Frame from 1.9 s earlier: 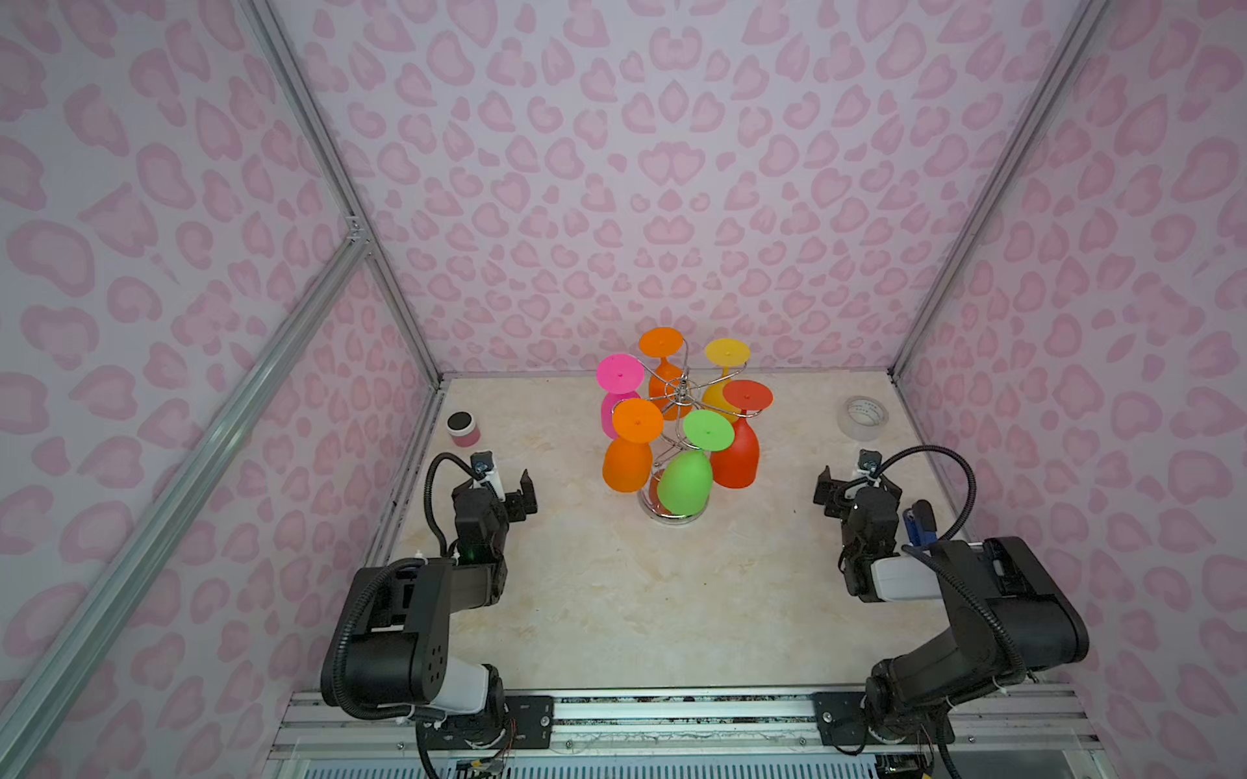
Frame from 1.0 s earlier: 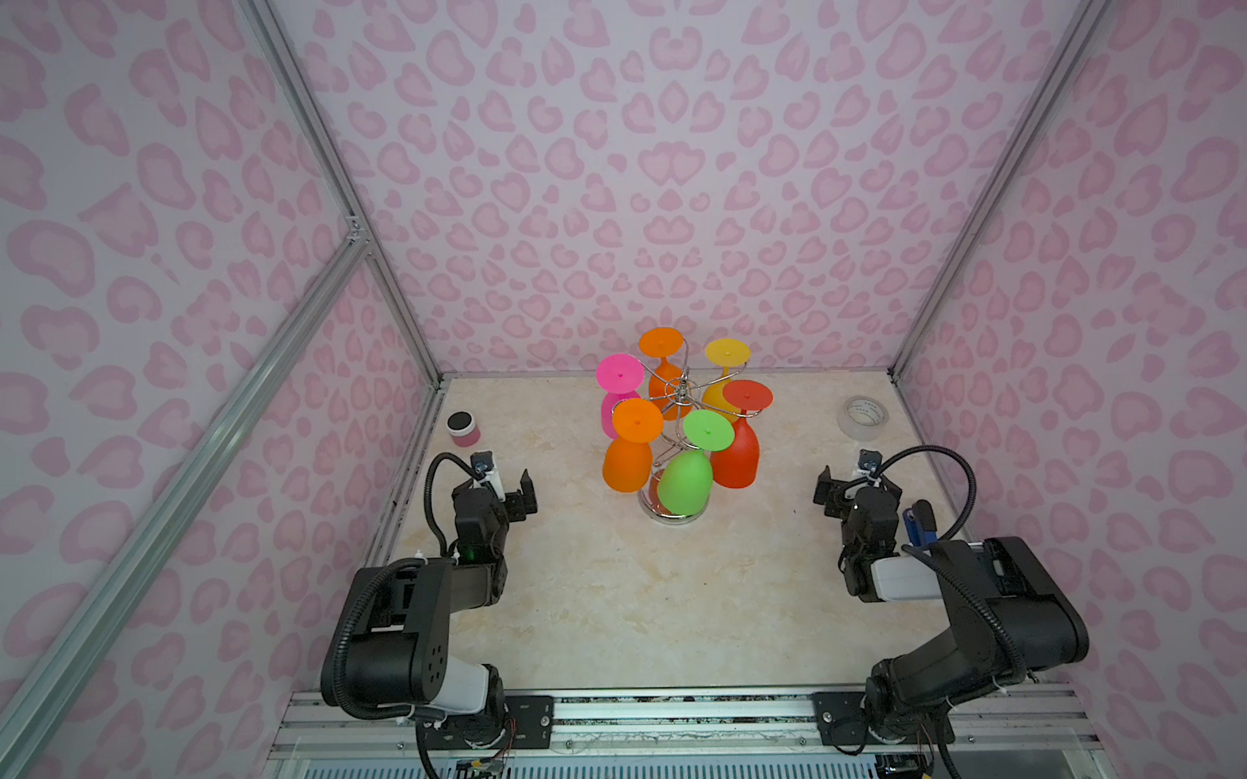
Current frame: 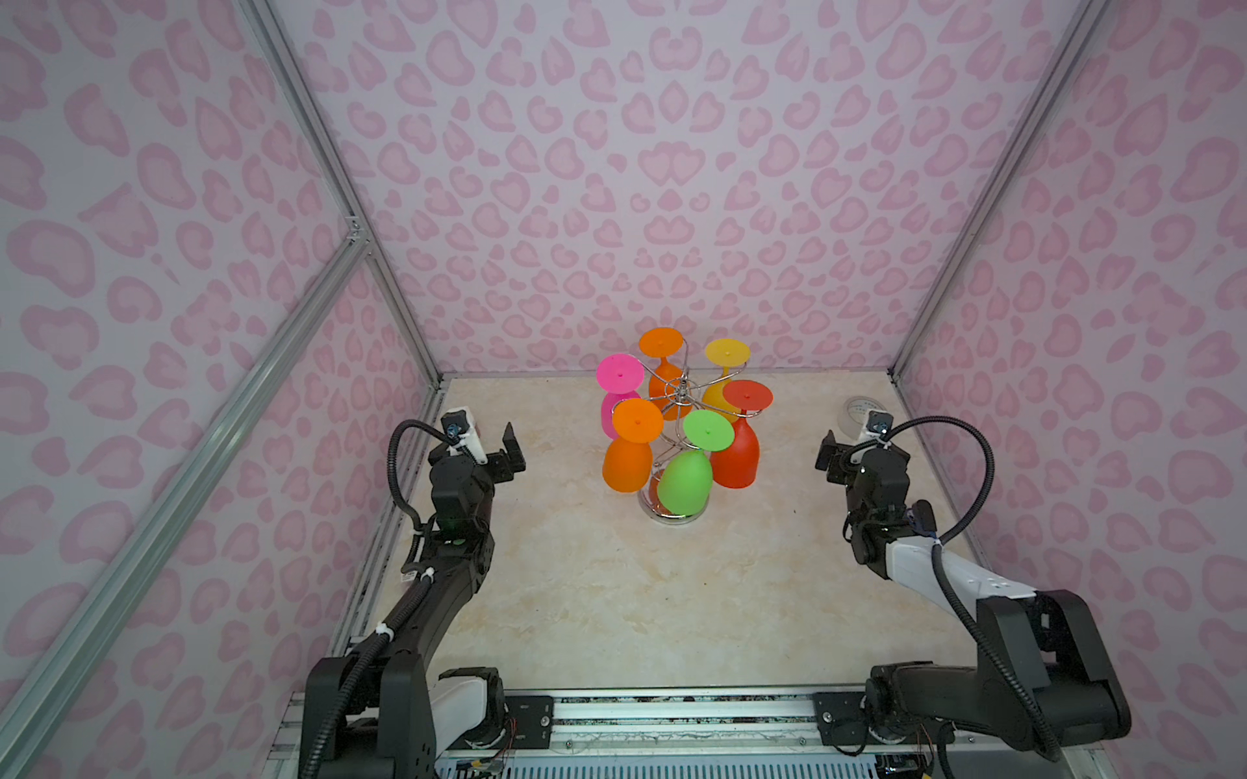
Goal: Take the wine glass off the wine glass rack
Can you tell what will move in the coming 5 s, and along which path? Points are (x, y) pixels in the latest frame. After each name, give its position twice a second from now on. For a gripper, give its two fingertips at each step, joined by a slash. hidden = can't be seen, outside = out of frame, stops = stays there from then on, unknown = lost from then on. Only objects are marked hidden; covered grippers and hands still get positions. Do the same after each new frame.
robot's left gripper: (459, 435)/(511, 426) (482, 428)/(529, 418) (490, 432)/(536, 425) (497, 436)/(541, 429) stops
robot's right gripper: (831, 433)/(883, 443) (822, 346)/(856, 360) (751, 341)/(771, 354) (733, 338)/(750, 348) (733, 339)/(743, 346) (733, 342)/(738, 345) (737, 344)/(738, 345) (744, 334)/(744, 334) (751, 325)/(751, 325) (755, 333)/(755, 333) (739, 335)/(739, 336)

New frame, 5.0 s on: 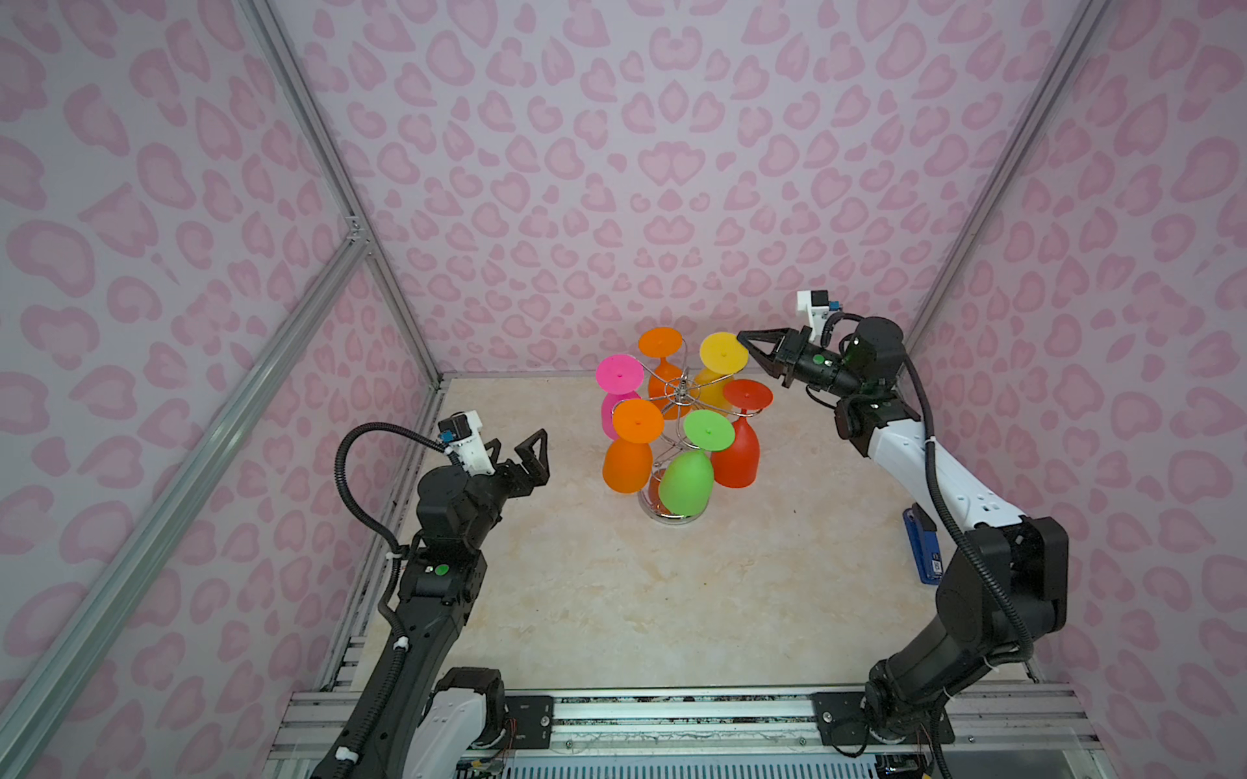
yellow wine glass: (717, 376) (707, 366) (717, 353) (753, 330) (788, 305) (750, 294) (701, 293) (669, 301) (663, 308) stops
robot's left gripper: (500, 441)/(544, 433) (500, 441)/(544, 433) (501, 442)/(545, 434) (502, 442)/(546, 434) (494, 420)/(540, 416) (513, 361)/(555, 371) (576, 338)/(602, 360) (607, 328)/(624, 351) (621, 324)/(633, 344) (626, 328)/(630, 340) (631, 337)/(631, 339)
robot's right gripper: (740, 335)/(740, 335) (727, 325)/(727, 325) (737, 310)/(737, 310) (783, 287)/(783, 287) (836, 264)/(835, 265) (828, 250)/(828, 250) (767, 253)/(766, 253) (745, 261)/(744, 261) stops

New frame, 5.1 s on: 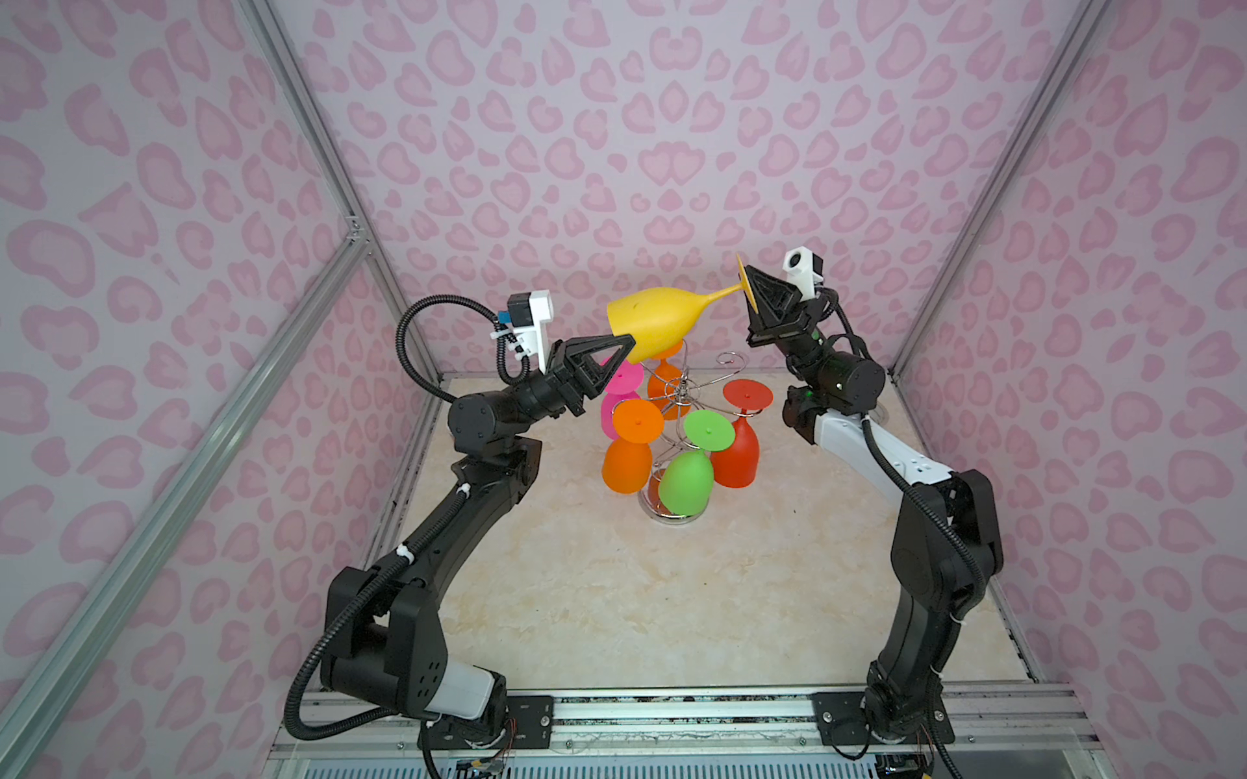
yellow wine glass: (668, 315) (668, 314) (690, 345) (714, 377) (739, 463) (716, 522) (700, 548) (683, 556) stops
robot's left gripper: (631, 338)/(631, 339) (633, 344)/(633, 345) (649, 374)/(649, 376) (675, 399)/(676, 401) (720, 484)/(720, 486) (709, 543)/(710, 546) (697, 565)/(697, 568) (692, 571)/(692, 573) (687, 573)/(688, 577) (680, 552)/(693, 591) (669, 516)/(688, 570)
robot's right gripper: (748, 269)/(747, 269) (788, 254)/(764, 262) (807, 268)/(799, 278) (828, 322)/(833, 334) (847, 339)/(855, 352) (849, 351)/(857, 364) (844, 359)/(852, 372) stops

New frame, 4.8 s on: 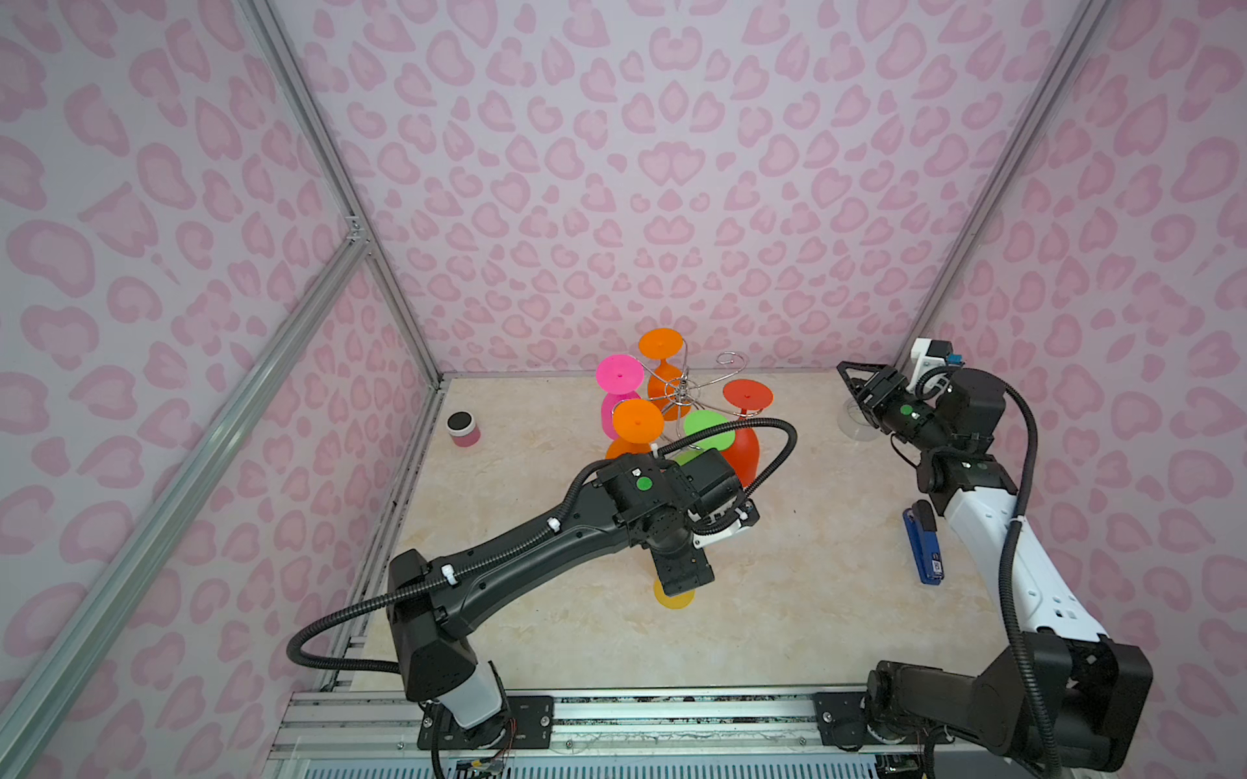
red wine glass: (738, 440) (738, 440) (738, 440) (736, 440) (740, 440) (744, 437) (746, 430) (747, 422) (750, 416) (748, 418) (736, 425)
robot's left gripper: (676, 531)/(693, 581) (603, 467)/(641, 521) (526, 429)/(568, 437) (536, 425)/(577, 431) stops
robot's right gripper: (841, 365)/(849, 380) (821, 367)/(832, 381) (757, 381)/(770, 390) (754, 378)/(765, 387) (753, 376)/(760, 383) (753, 378)/(758, 383) (753, 383)/(756, 386) (757, 382)/(757, 382) (770, 377)/(770, 378) (772, 379)/(772, 380) (750, 388)/(751, 388)

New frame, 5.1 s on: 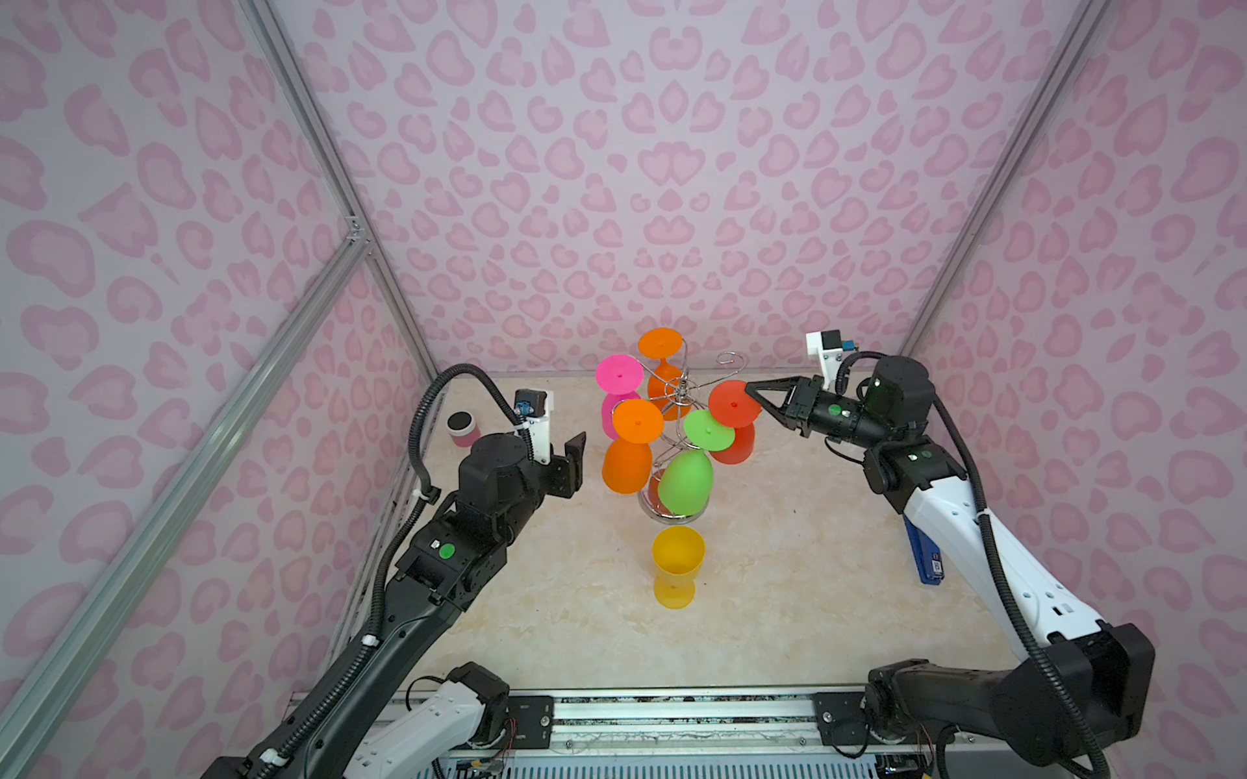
red wine glass: (733, 427) (733, 413) (762, 403) (824, 366) (759, 308) (706, 312) (684, 327) (674, 335) (669, 341) (668, 344) (678, 375)
robot's left gripper: (545, 428)/(583, 434) (544, 428)/(582, 435) (548, 429)/(585, 436) (553, 410)/(590, 419) (613, 384)/(631, 401) (640, 372)/(649, 393) (626, 355)/(638, 374) (634, 355)/(639, 368) (635, 368)/(636, 372) (637, 380)/(637, 382) (649, 411)/(649, 413)
robot's right gripper: (747, 387)/(747, 387) (745, 376)/(746, 376) (786, 365)/(786, 365) (871, 336)/(871, 336) (836, 288)/(835, 288) (787, 290)/(786, 291) (770, 302)/(769, 302) (753, 303)/(752, 303) (750, 297)/(749, 297) (768, 289)/(749, 297) (833, 293)/(809, 300)

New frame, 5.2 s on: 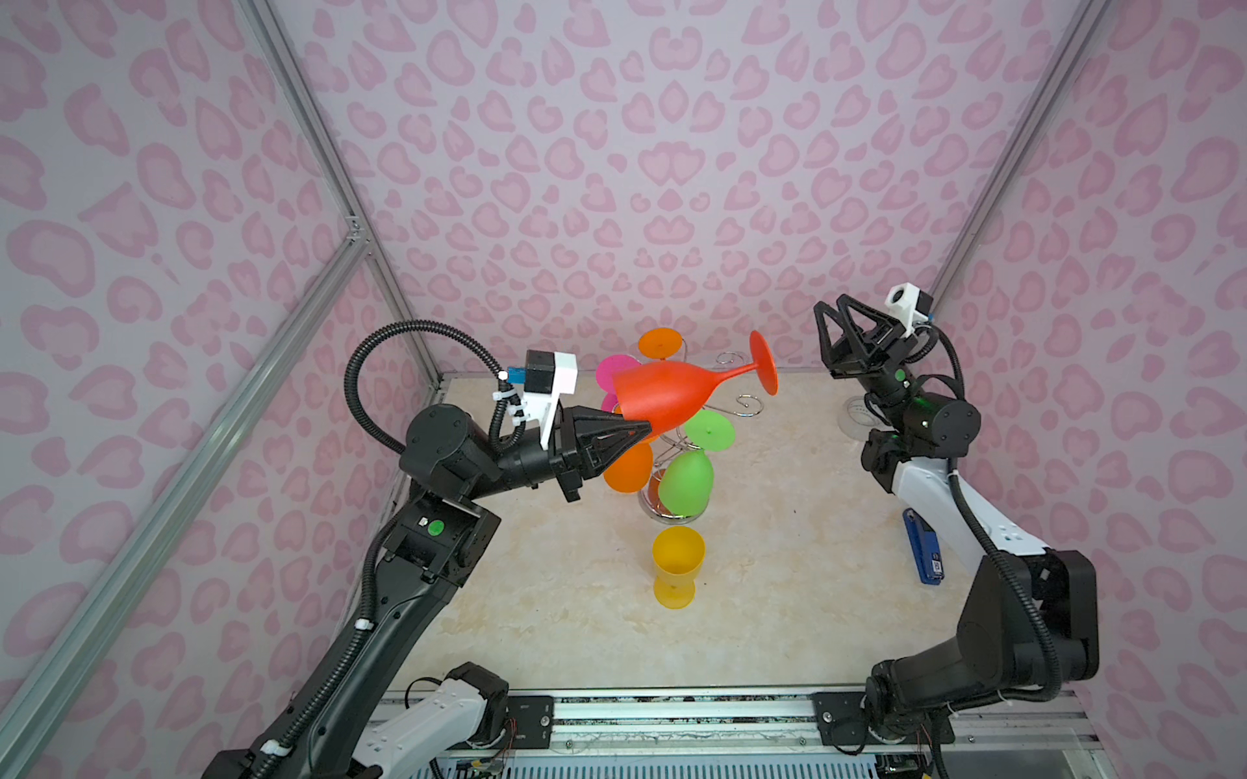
red wine glass: (682, 388) (625, 443) (589, 492) (595, 528) (599, 541) (602, 544) stops
robot's left gripper: (648, 423)/(648, 425) (607, 477)/(609, 479) (572, 520)/(574, 522) (583, 547)/(584, 548) (605, 562)/(606, 564) (609, 562)/(610, 563) (608, 553)/(621, 565) (594, 531)/(627, 560) (552, 475)/(596, 502) (550, 444)/(598, 467) (552, 441)/(600, 464)
robot's right gripper: (840, 298)/(819, 304) (831, 326)/(834, 333) (830, 361)/(837, 370) (828, 368)/(836, 377) (826, 376)/(836, 386) (826, 379)/(836, 389) (825, 382)/(835, 392) (817, 380)/(826, 389) (754, 398)/(764, 403) (722, 412)/(731, 417) (719, 417)/(725, 422)

